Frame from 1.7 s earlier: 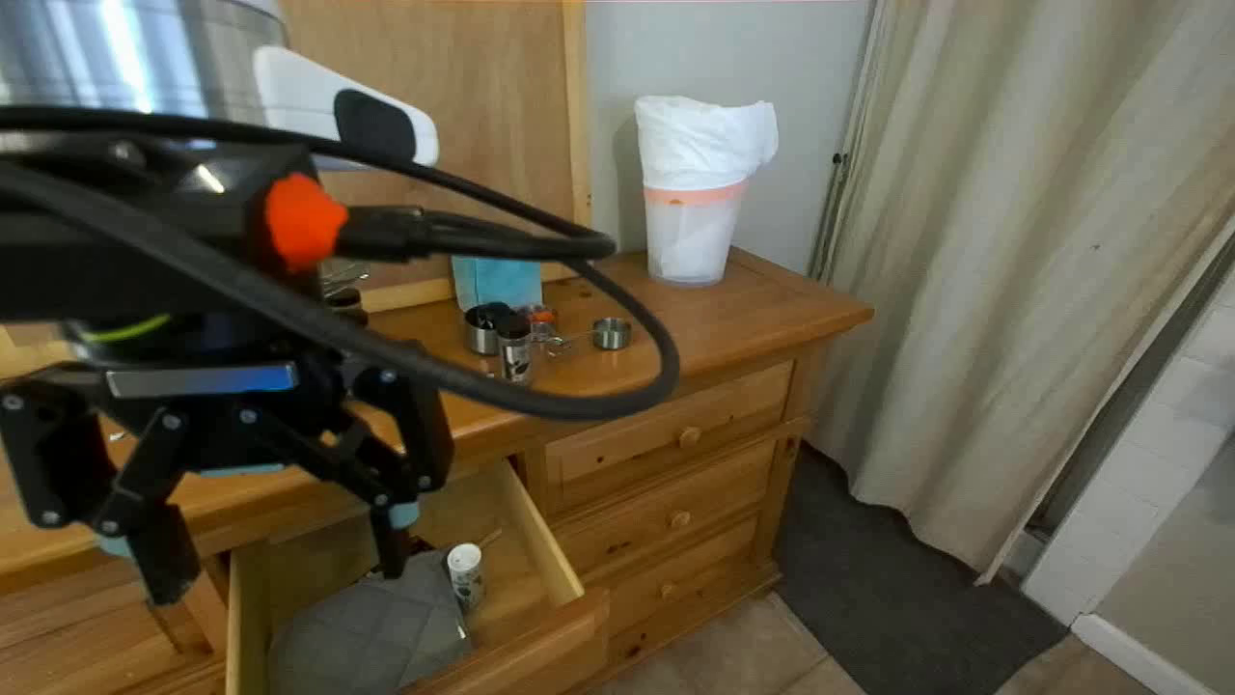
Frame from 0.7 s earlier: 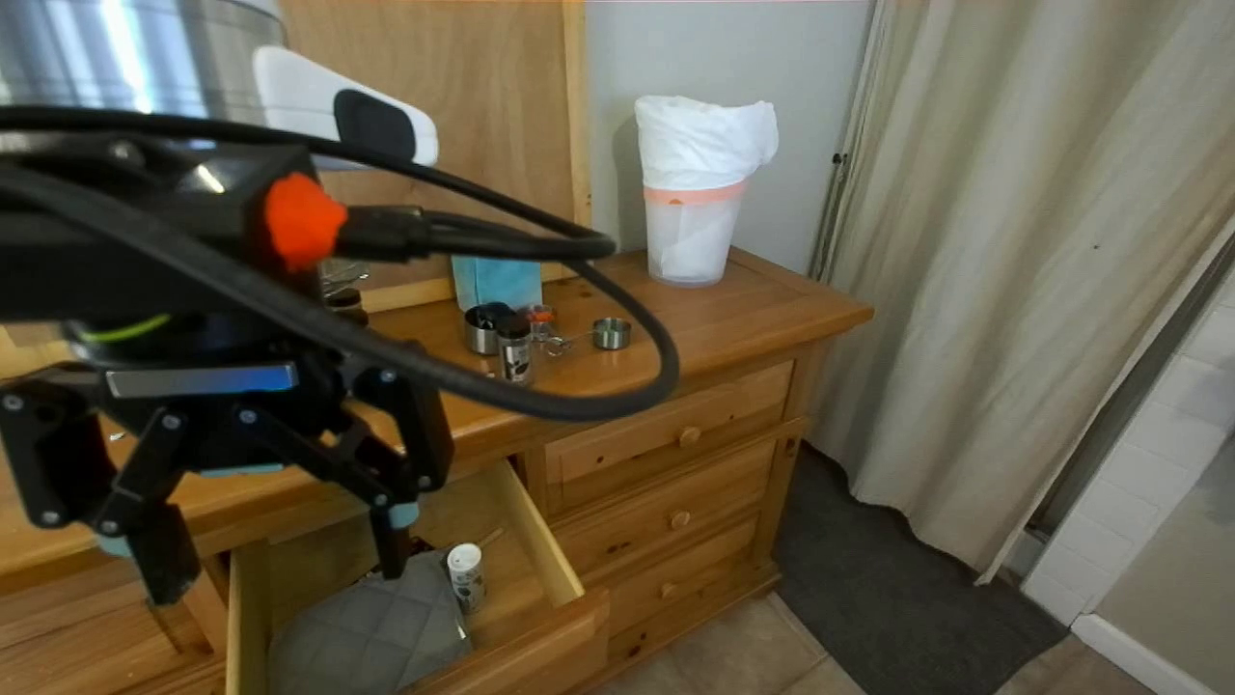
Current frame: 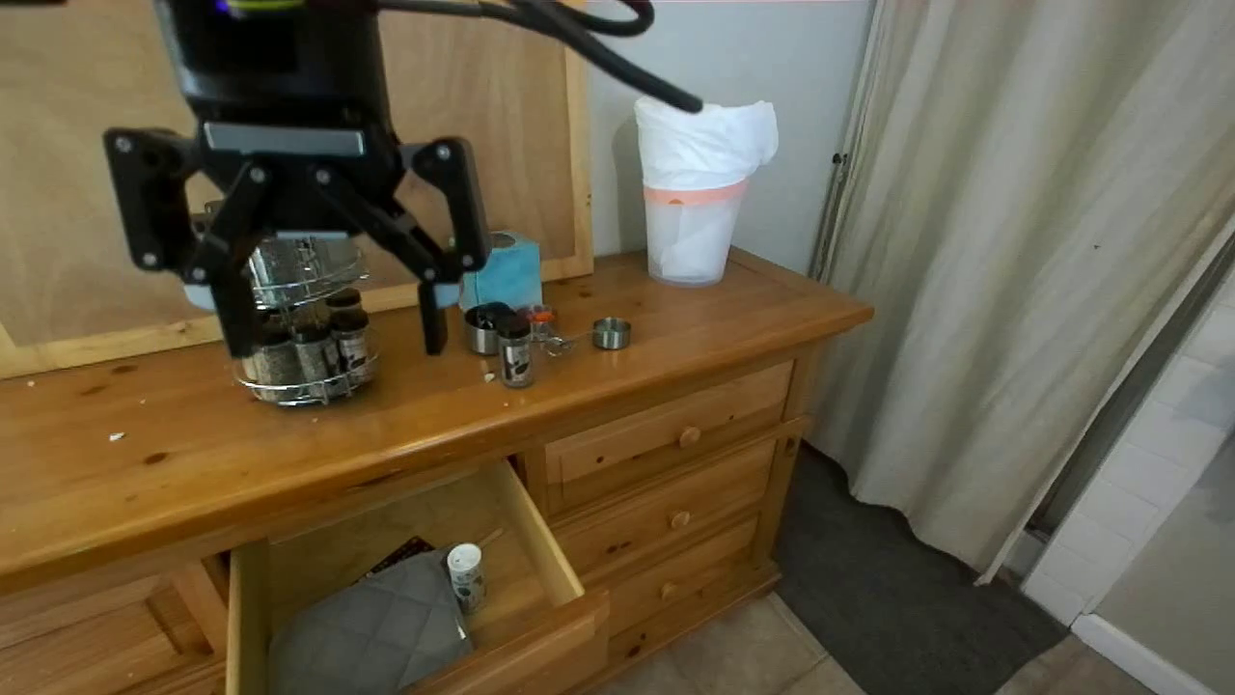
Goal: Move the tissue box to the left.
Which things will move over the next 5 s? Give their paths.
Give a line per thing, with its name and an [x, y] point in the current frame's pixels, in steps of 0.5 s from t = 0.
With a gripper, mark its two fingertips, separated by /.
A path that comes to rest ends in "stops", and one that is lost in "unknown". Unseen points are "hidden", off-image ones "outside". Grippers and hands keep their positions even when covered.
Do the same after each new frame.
gripper: [436, 353]/[264, 358] [403, 248]/[282, 228] [469, 204]/[394, 182] [476, 205]/[403, 183] [476, 205]/[403, 183] [455, 171]/[396, 137] [469, 208]/[436, 180] [499, 218]/[470, 195] [506, 245]/[483, 224] [507, 242]/[484, 221] [522, 257]/[500, 233]

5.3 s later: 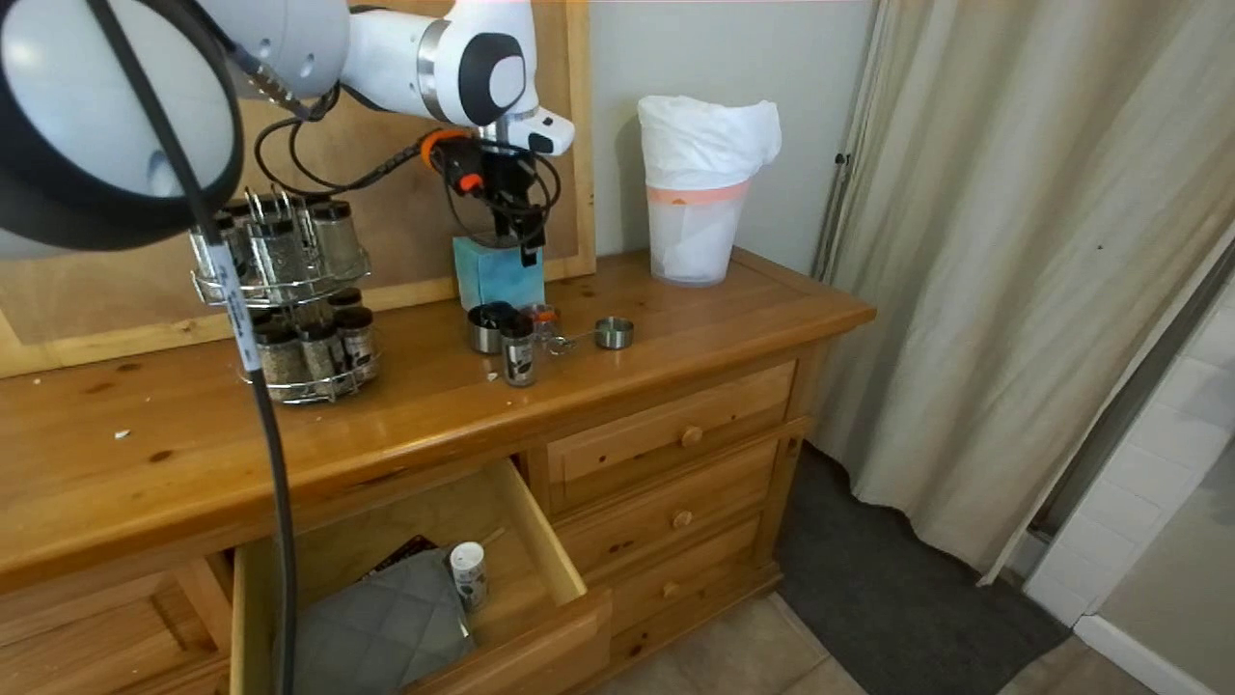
teal tissue box: [496, 278] [496, 278] [500, 278] [508, 259] [514, 225] [506, 189] [483, 170] [457, 155] [426, 136] [395, 118] [354, 86]
gripper: [531, 264]/[507, 238] [524, 265]/[498, 238] [522, 277]/[504, 259] [530, 261]/[525, 256] [538, 226]/[536, 224] [521, 181]/[520, 179] [512, 157]/[510, 155] [476, 127]/[473, 126] [413, 76]/[410, 76] [390, 75]/[387, 75] [370, 46]/[367, 47]

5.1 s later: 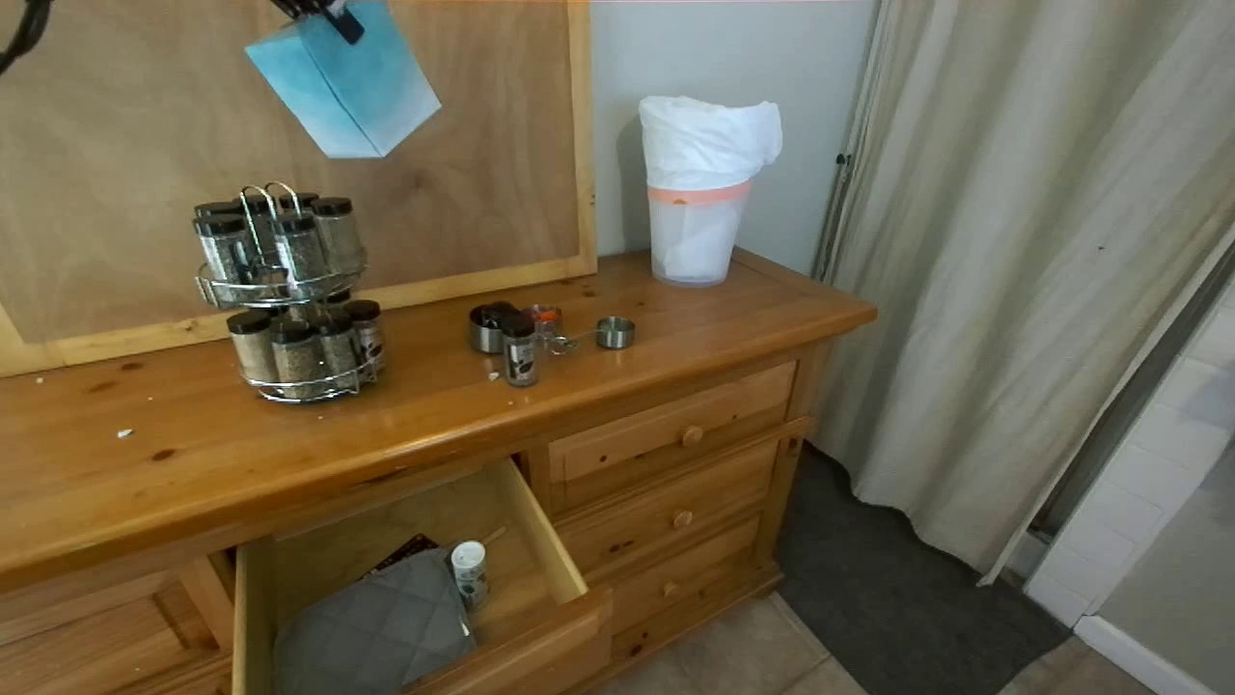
teal tissue box: [345, 77] [201, 70] [95, 102] [68, 174] [38, 212] [5, 255] [7, 319] [28, 341] [40, 358] [48, 375] [59, 382]
gripper: [357, 36]/[354, 36] [220, 17]/[216, 18] [139, 58]/[133, 58] [119, 143]/[112, 143] [112, 160]/[105, 160] [47, 216]/[39, 216] [26, 281]/[18, 281] [80, 302]/[73, 303] [63, 313]/[56, 313] [61, 348]/[56, 348] [81, 342]/[52, 339]

